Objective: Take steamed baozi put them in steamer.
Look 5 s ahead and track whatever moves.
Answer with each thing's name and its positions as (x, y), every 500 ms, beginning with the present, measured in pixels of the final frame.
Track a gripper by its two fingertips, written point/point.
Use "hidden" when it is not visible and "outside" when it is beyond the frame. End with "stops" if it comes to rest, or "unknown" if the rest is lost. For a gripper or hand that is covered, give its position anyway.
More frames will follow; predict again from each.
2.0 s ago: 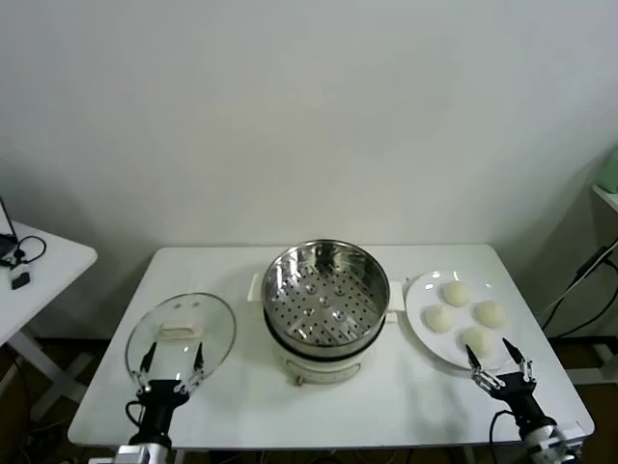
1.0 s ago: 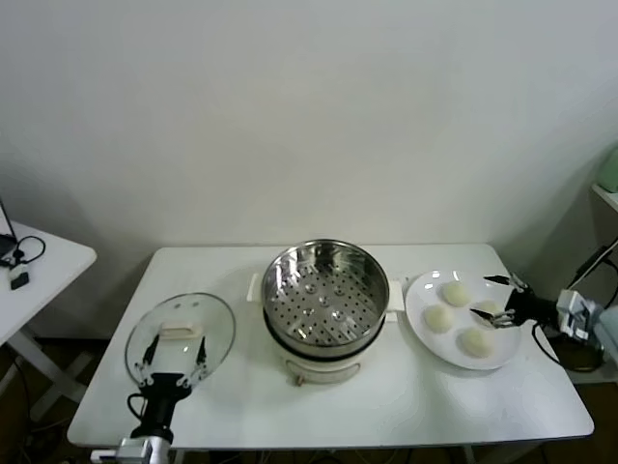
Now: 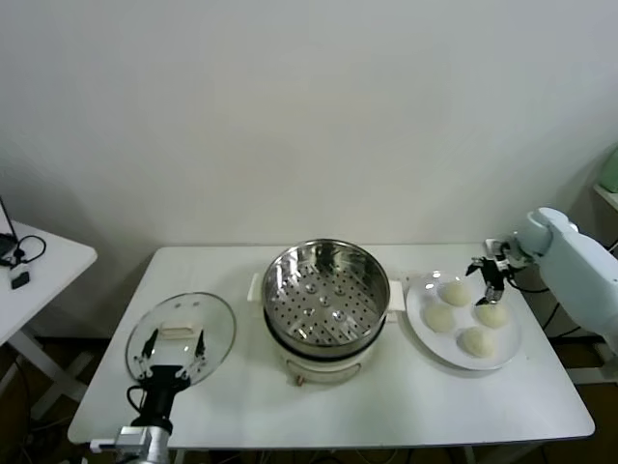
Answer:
white baozi: (457, 294) (457, 294) (456, 294) (455, 293) (451, 272) (422, 230) (356, 236) (329, 267) (326, 276) stops
robot's right gripper: (464, 278)/(473, 308) (456, 280)/(465, 309) (451, 280)/(459, 309) (452, 283)/(458, 308) (448, 268)/(456, 291) (401, 219)/(419, 240) (336, 238)/(363, 251) (316, 269)/(344, 276) (312, 279)/(340, 284) (312, 275)/(346, 280) (341, 253)/(375, 271)

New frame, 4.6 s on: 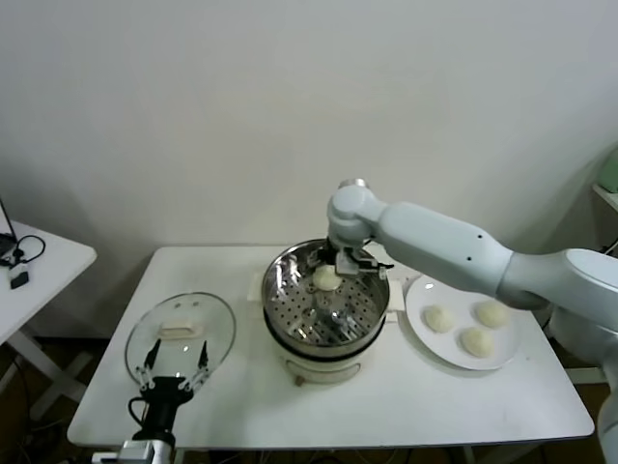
white baozi: (439, 318) (439, 318) (439, 318) (439, 318) (439, 318) (439, 318) (440, 313) (440, 300) (405, 250) (343, 236) (304, 267)
robot's right gripper: (315, 274)/(350, 279) (355, 248)/(387, 271) (428, 249)/(446, 282) (442, 285)/(453, 316) (439, 301)/(449, 332) (433, 304)/(442, 334) (433, 306)/(441, 333) (432, 285)/(438, 311) (403, 222)/(407, 248) (334, 220)/(339, 248) (294, 262)/(300, 291)

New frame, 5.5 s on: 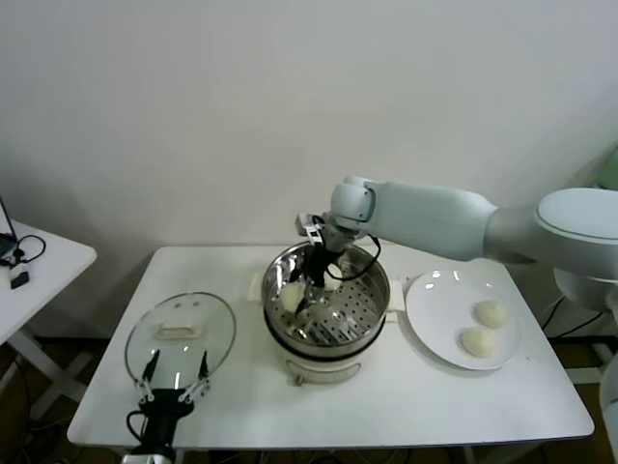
white baozi: (477, 341) (477, 341) (477, 341) (477, 341) (477, 341) (477, 341) (477, 341) (477, 341) (477, 341) (474, 328) (437, 296)
robot's right gripper: (289, 288)/(296, 316) (295, 292)/(302, 320) (296, 289)/(305, 321) (307, 277)/(319, 309) (391, 253)/(409, 286) (455, 290)/(473, 324) (476, 319)/(493, 352) (473, 327)/(489, 360) (467, 328)/(483, 360) (469, 327)/(482, 354) (432, 270)/(454, 294)

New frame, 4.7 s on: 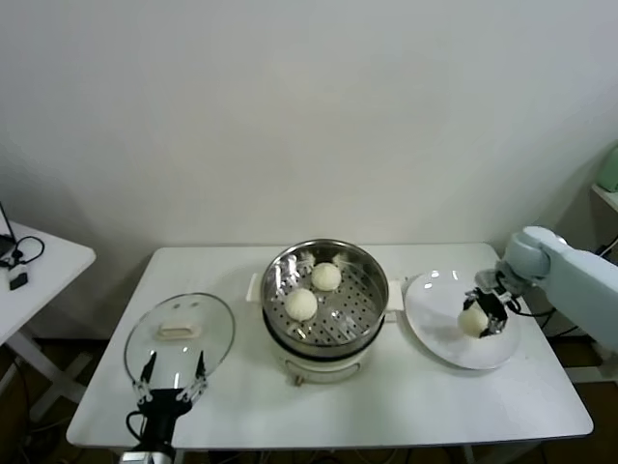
white baozi: (473, 321) (413, 280) (361, 272) (336, 308) (333, 328) stops
robot's left gripper: (153, 356)/(198, 354) (159, 355)/(204, 354) (166, 356)/(210, 356) (167, 360)/(211, 360) (169, 361)/(213, 362) (171, 360)/(215, 360) (172, 358)/(216, 358) (170, 350)/(214, 351) (173, 344)/(217, 344) stops
robot's right gripper: (462, 312)/(478, 339) (406, 249)/(434, 270) (339, 271)/(374, 280) (314, 314)/(350, 314) (315, 336)/(351, 332) (313, 339)/(352, 332) (314, 330)/(354, 324) (338, 279)/(377, 295) (430, 256)/(450, 290) (488, 270)/(501, 303) (493, 289)/(505, 321)

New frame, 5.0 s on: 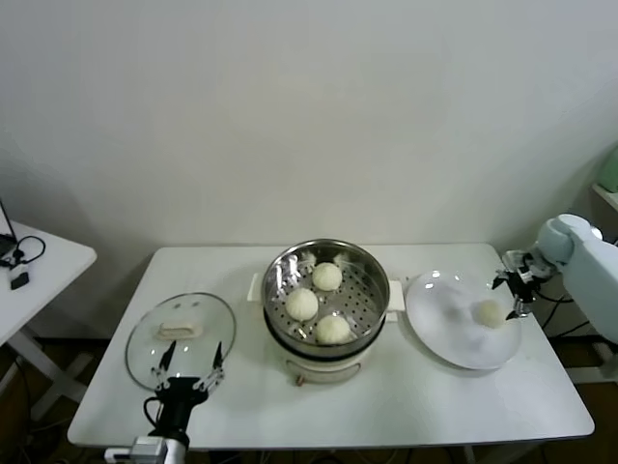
white baozi: (491, 313) (491, 313) (491, 313) (491, 313) (492, 311) (471, 272) (409, 246) (368, 261) (355, 286) (357, 296) (358, 300)
robot's left gripper: (173, 345)/(217, 345) (177, 345)/(220, 346) (179, 346)/(222, 347) (180, 348)/(223, 349) (178, 350)/(221, 351) (179, 348)/(222, 349) (192, 343)/(236, 345) (203, 342)/(246, 346) (206, 345)/(249, 349) stops
robot's right gripper: (493, 289)/(505, 321) (489, 300)/(501, 330) (487, 303)/(498, 333) (486, 302)/(495, 329) (488, 301)/(495, 326) (470, 268)/(475, 292) (411, 231)/(417, 256) (363, 250)/(367, 274) (351, 277)/(356, 301) (358, 289)/(362, 313) (354, 286)/(360, 316)

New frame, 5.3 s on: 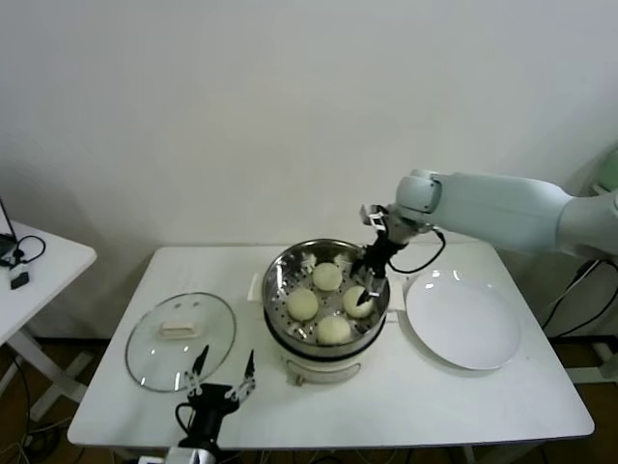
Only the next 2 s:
robot's left gripper: (206, 349)/(249, 353) (198, 340)/(241, 343) (192, 325)/(236, 329) (186, 324)/(230, 327) (180, 323)/(223, 325)
robot's right gripper: (351, 279)/(357, 310) (352, 251)/(354, 283) (379, 220)/(368, 251) (417, 220)/(391, 244) (468, 267)/(432, 280)

